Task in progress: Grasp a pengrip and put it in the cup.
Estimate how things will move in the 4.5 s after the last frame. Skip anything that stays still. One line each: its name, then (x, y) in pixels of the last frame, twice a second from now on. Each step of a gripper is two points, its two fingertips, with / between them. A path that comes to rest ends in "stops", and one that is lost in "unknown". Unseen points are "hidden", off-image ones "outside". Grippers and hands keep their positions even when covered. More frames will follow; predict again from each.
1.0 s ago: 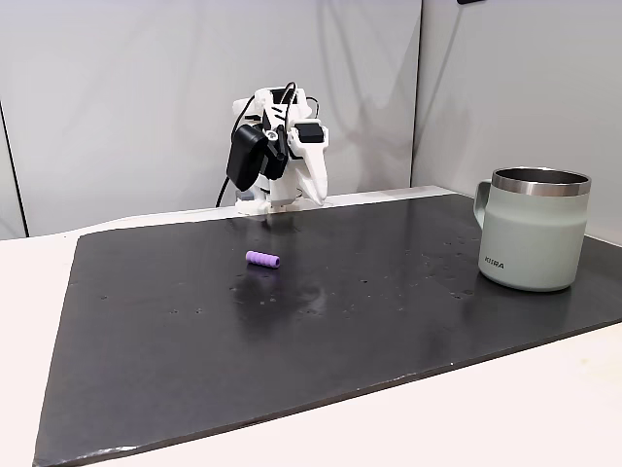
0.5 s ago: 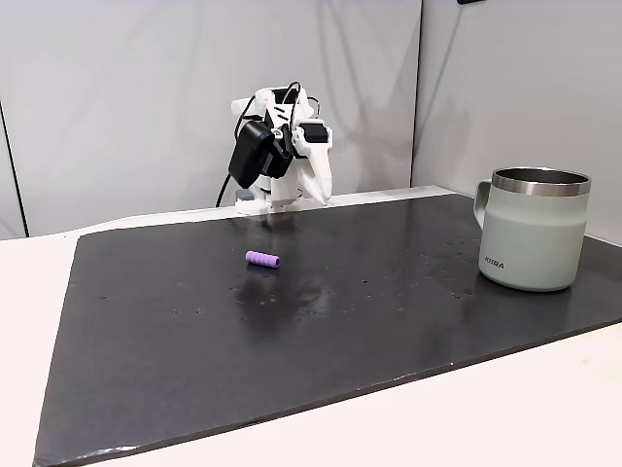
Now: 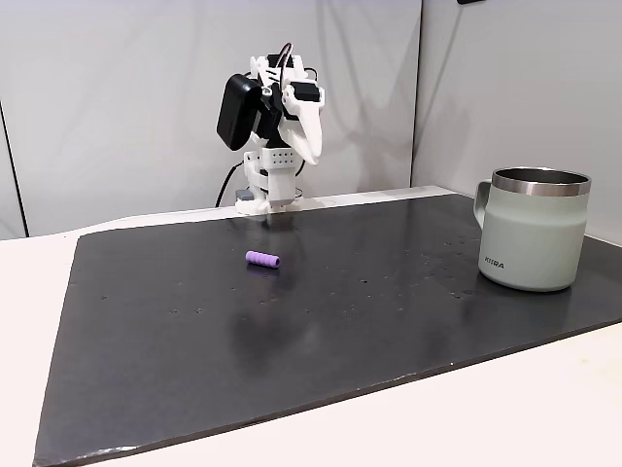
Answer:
purple pen grip: (262, 260) (262, 260) (262, 260) (262, 260) (263, 260) (257, 238) (360, 178) (463, 118) (521, 129) (549, 147)
white robot gripper: (318, 159)/(315, 164) (291, 173)/(288, 176) (274, 220)/(273, 212) (264, 254)/(266, 241) (256, 267)/(259, 258) (248, 247)/(252, 238) (356, 183)/(350, 182) (464, 118)/(449, 126) (526, 128)/(508, 139) (556, 146)/(537, 157)

